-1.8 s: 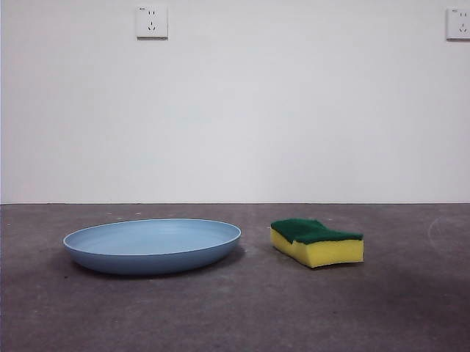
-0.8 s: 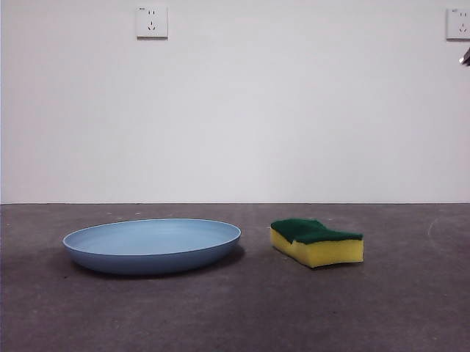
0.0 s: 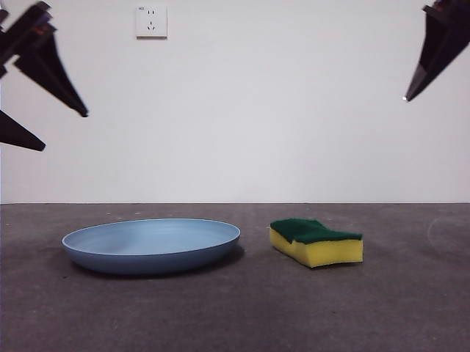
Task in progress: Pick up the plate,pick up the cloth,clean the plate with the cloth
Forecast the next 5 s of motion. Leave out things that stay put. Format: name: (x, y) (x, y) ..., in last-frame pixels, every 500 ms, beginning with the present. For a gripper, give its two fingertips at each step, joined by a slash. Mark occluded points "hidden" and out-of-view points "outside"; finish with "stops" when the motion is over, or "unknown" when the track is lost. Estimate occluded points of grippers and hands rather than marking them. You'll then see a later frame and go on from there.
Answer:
blue plate: (152, 246) (152, 246) (152, 246) (152, 246) (154, 240) (142, 168) (136, 153) (134, 151) (151, 144) (202, 119) (221, 115)
yellow and green sponge: (316, 243) (316, 243) (316, 243) (316, 243) (316, 243) (316, 243) (316, 243) (315, 235) (276, 140) (223, 87) (261, 119)
left gripper: (43, 148)/(86, 115) (56, 194)/(105, 183) (64, 230)/(104, 224) (66, 246)/(105, 244) (86, 230)/(98, 230) (80, 146)/(86, 147) (74, 129)/(81, 130) (72, 127)/(79, 128) (88, 124)/(94, 124) (134, 108)/(140, 107) (148, 103)/(155, 102)
right gripper: (406, 100)/(469, 133) (397, 99)/(466, 136) (397, 99)/(466, 136) (397, 99)/(466, 136) (390, 93)/(459, 131) (322, 99)/(385, 122) (295, 190)/(354, 191) (295, 234)/(331, 227) (273, 132)/(283, 130) (226, 79)/(235, 79) (263, 111)/(273, 109)

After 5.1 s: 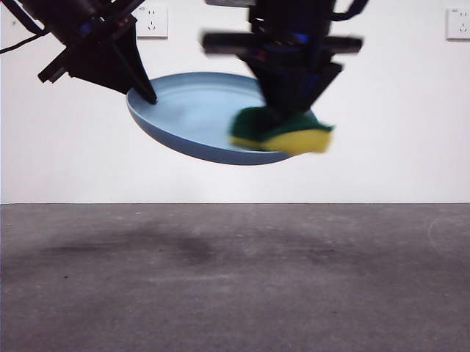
blue plate: (222, 118) (223, 114) (235, 104) (214, 131) (177, 187) (162, 240) (162, 246) stops
yellow and green sponge: (281, 131) (260, 107) (232, 108) (272, 100) (216, 73) hidden (345, 9) (327, 179) (330, 240) (336, 239) (337, 239)
left gripper: (148, 103)/(154, 103) (146, 106)/(152, 105) (156, 94)/(162, 92) (140, 113)/(146, 112) (111, 166)/(118, 167) (92, 229)/(111, 229) (74, 240)/(124, 238) (90, 127)/(149, 109) (89, 104)/(149, 83) (95, 100)/(137, 87) (96, 43)/(105, 40)
right gripper: (283, 123)/(293, 120) (259, 103)/(269, 100) (234, 100)/(244, 98) (269, 96)/(279, 93) (216, 70)/(225, 67) outside outside (322, 193)/(333, 189) (306, 237)/(342, 228) (298, 170)/(342, 174) (308, 70)/(318, 72)

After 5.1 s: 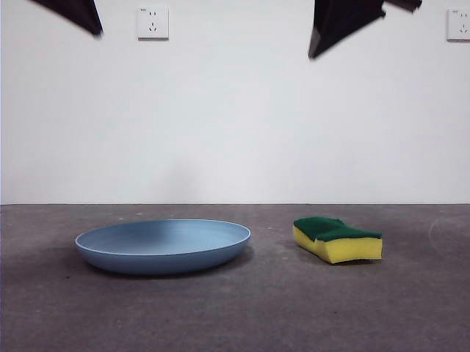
left gripper: (96, 35)/(101, 34) (21, 38)/(26, 32) (26, 42)/(31, 36) outside outside outside outside outside outside outside outside
right gripper: (310, 57)/(314, 59) (368, 81)/(372, 86) (367, 76)/(371, 82) (367, 76)/(371, 82) (367, 76)/(371, 82) (367, 76)/(371, 82) (372, 72)/(376, 78) (408, 44)/(411, 50) outside outside outside

